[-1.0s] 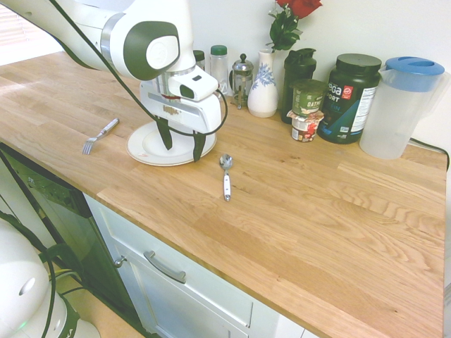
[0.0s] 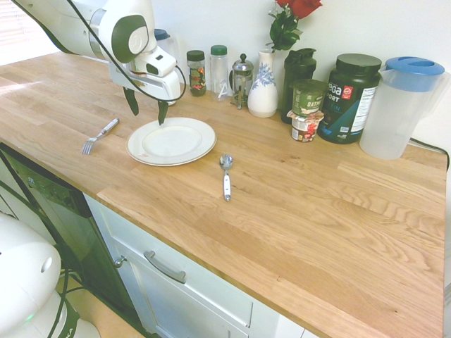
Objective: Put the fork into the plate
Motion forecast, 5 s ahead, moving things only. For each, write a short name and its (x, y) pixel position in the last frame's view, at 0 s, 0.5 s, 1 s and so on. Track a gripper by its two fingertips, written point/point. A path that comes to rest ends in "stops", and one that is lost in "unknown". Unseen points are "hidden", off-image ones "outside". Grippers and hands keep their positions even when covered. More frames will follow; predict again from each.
fork with white handle: (100, 136) (100, 136) (100, 136) (100, 136) (100, 136) (100, 136) (100, 135) (119, 122) (150, 113) (157, 132) (160, 139)
gripper: (163, 123)/(140, 114) (128, 104)/(104, 96) (120, 119)/(96, 113) (114, 124)/(89, 120) (114, 132)/(94, 128) (108, 131)/(100, 130) (105, 130)/(104, 130) (122, 109)/(121, 109) (157, 108)/(157, 108) (163, 127)/(162, 127) (166, 136)/(166, 136)

